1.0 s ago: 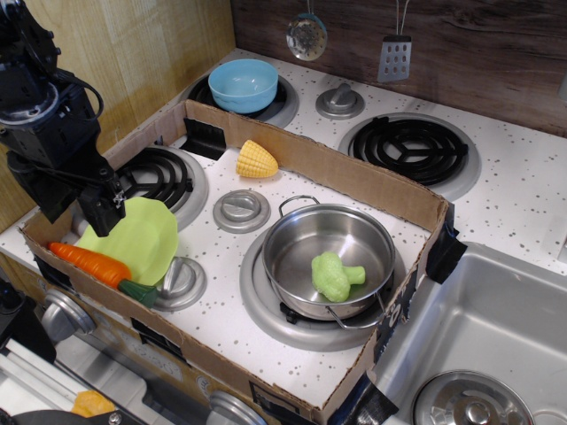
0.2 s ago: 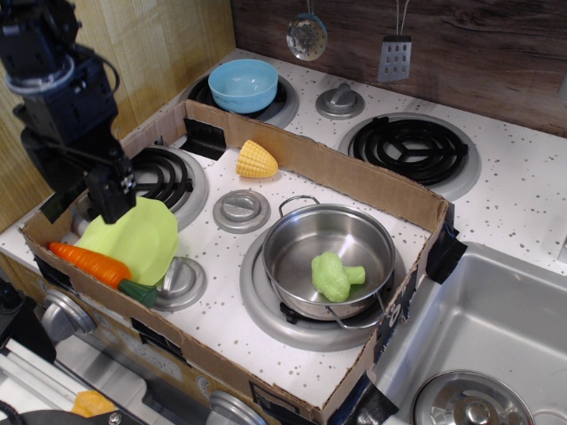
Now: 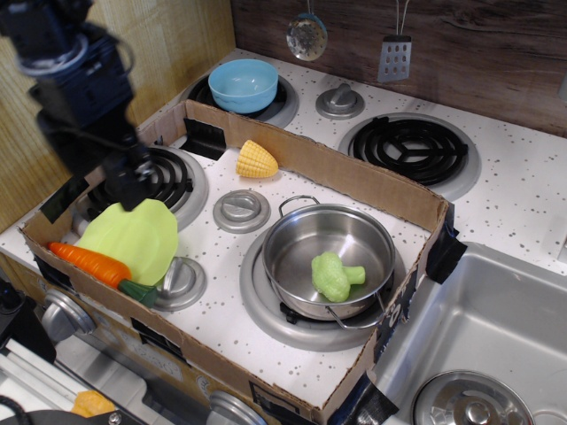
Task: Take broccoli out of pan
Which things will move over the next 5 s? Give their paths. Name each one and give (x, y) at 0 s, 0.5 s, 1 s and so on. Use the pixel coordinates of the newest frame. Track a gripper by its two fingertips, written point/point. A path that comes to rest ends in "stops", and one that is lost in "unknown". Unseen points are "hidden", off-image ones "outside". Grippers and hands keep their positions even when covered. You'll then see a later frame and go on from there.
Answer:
green toy broccoli: (335, 276) (335, 276) (335, 276) (335, 276) (335, 276) (332, 278) (330, 282) (322, 283) (293, 242) (242, 267) (221, 297)
steel pan: (329, 261) (329, 261) (329, 261) (329, 261) (329, 261) (329, 266) (333, 275) stops
black robot gripper: (78, 176)/(129, 209) (169, 166)/(220, 208) (237, 194)/(293, 236) (251, 236)/(310, 273) (276, 259)/(333, 296) (284, 271)/(339, 305) (292, 281)/(346, 313) (293, 284)/(339, 312) (265, 246)/(313, 273) (214, 270)/(263, 300) (193, 285)/(243, 321)

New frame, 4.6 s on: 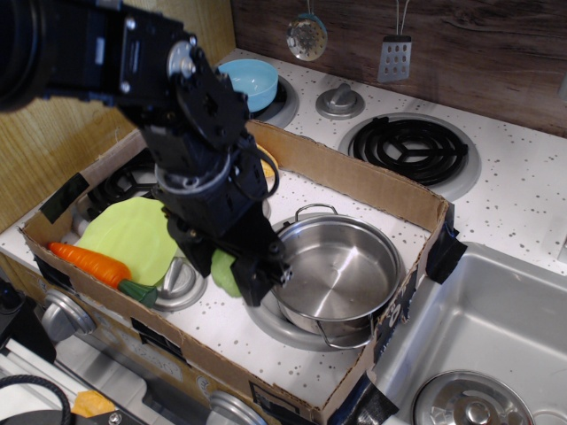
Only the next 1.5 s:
green toy broccoli: (232, 272) (218, 304) (208, 323) (204, 323)
black robot gripper: (204, 275)/(253, 305) (190, 288)/(240, 324) (180, 279)/(230, 321) (176, 238)/(226, 283)

